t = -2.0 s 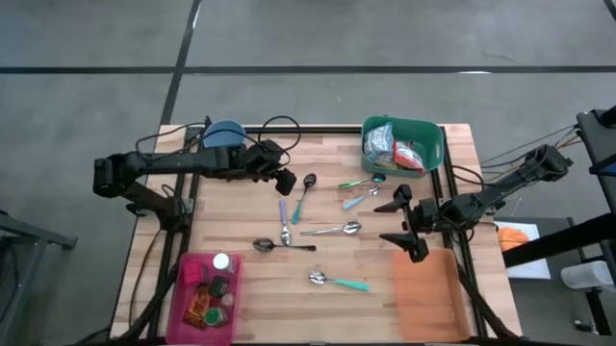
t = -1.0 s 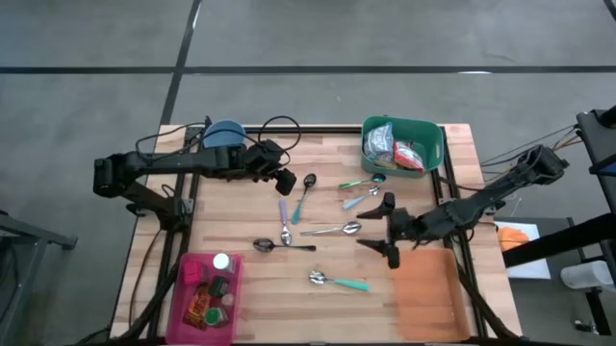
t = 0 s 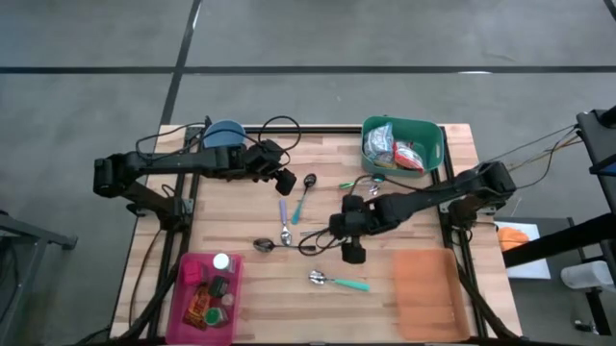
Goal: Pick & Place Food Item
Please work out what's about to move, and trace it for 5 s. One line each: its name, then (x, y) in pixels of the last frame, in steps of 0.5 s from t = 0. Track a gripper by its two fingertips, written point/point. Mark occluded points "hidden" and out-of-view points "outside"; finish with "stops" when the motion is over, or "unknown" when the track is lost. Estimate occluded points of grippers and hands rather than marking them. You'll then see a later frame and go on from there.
silver spoon: (335, 230) (335, 230) (335, 230) (335, 230) (335, 230) (335, 230) (337, 229) (355, 238) (381, 254) (408, 274) (418, 290)
robot's right gripper: (339, 243)/(339, 223) (337, 242)/(337, 222) (338, 242)/(338, 224) (337, 241)/(337, 225) (337, 233)/(337, 227) (337, 230)/(337, 229) (336, 228)/(336, 227) (348, 233)/(348, 232) (381, 254)/(381, 253) (414, 284)/(415, 284) (429, 299)/(429, 299)

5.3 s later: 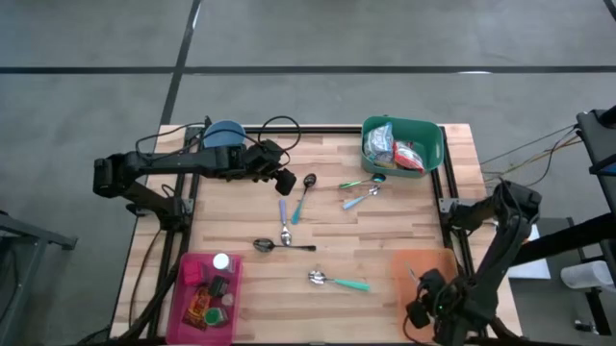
robot's right gripper: (428, 301)/(428, 300) (429, 302)/(429, 302) (425, 303)/(431, 300) (424, 304)/(432, 300) (423, 292)/(431, 286) (388, 261)/(394, 252) (347, 257)/(350, 246) (331, 260)/(333, 250) (330, 275)/(332, 265) (326, 286)/(327, 276) (325, 290)/(327, 280)

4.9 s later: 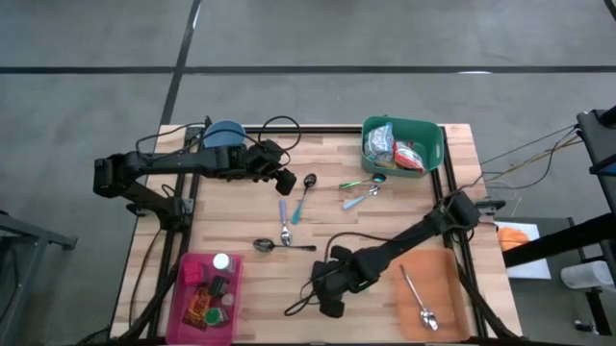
mint green handled spoon: (339, 282) (339, 282) (339, 282) (339, 282) (339, 280) (341, 278) (343, 276) (365, 275) (398, 281) (430, 298) (432, 300)
robot's right gripper: (324, 289)/(326, 280) (328, 291)/(329, 281) (330, 289)/(331, 279) (330, 289)/(332, 280) (331, 282)/(331, 280) (331, 282)/(331, 280) (330, 279)/(331, 277) (348, 271)/(349, 269) (389, 278)/(390, 276) (423, 291)/(424, 290) (424, 296)/(426, 295)

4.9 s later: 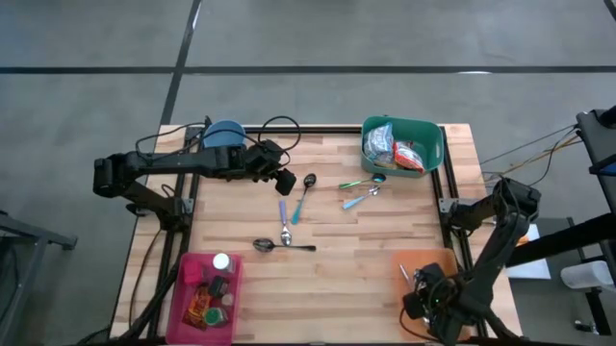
robot's right gripper: (425, 295)/(427, 295) (423, 295)/(425, 295) (419, 297)/(428, 294) (418, 295)/(426, 292) (399, 278)/(406, 272) (358, 259)/(362, 250) (330, 256)/(331, 246) (310, 250)/(310, 240) (289, 249)/(289, 240) (282, 253)/(282, 244) (279, 253)/(279, 245)

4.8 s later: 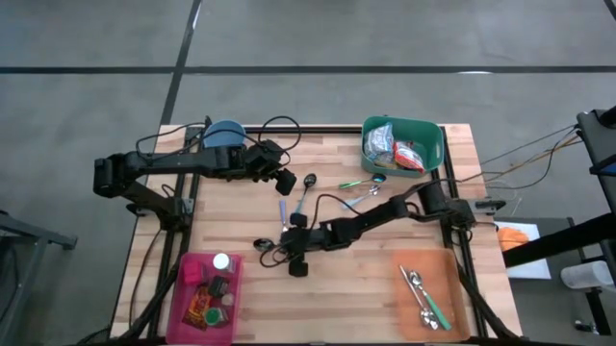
black spoon: (281, 246) (281, 246) (281, 246) (281, 247) (282, 245) (296, 247) (330, 257) (369, 272) (408, 286) (432, 295) (432, 288)
robot's right gripper: (279, 252)/(279, 243) (279, 251)/(280, 242) (281, 250)/(281, 244) (282, 248)/(282, 247) (282, 247)/(282, 246) (293, 247)/(293, 247) (333, 248)/(333, 248) (376, 256)/(376, 256) (405, 278)/(405, 278) (431, 294)/(431, 294) (431, 284)/(431, 284)

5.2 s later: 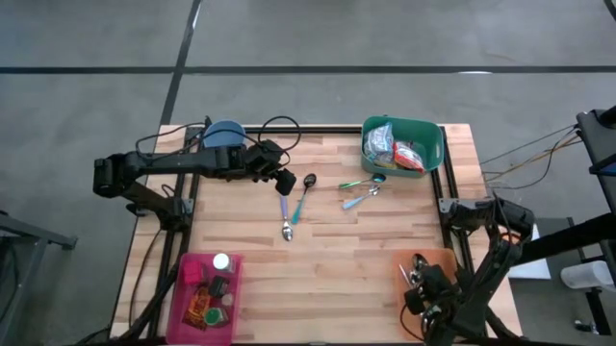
robot's right gripper: (431, 283)/(432, 283) (425, 287)/(433, 284) (414, 285)/(422, 281) (395, 251)/(400, 244) (375, 230)/(377, 222) (368, 206)/(367, 198) (367, 200)/(365, 193) (365, 200)/(363, 193) (366, 201)/(364, 195) stops

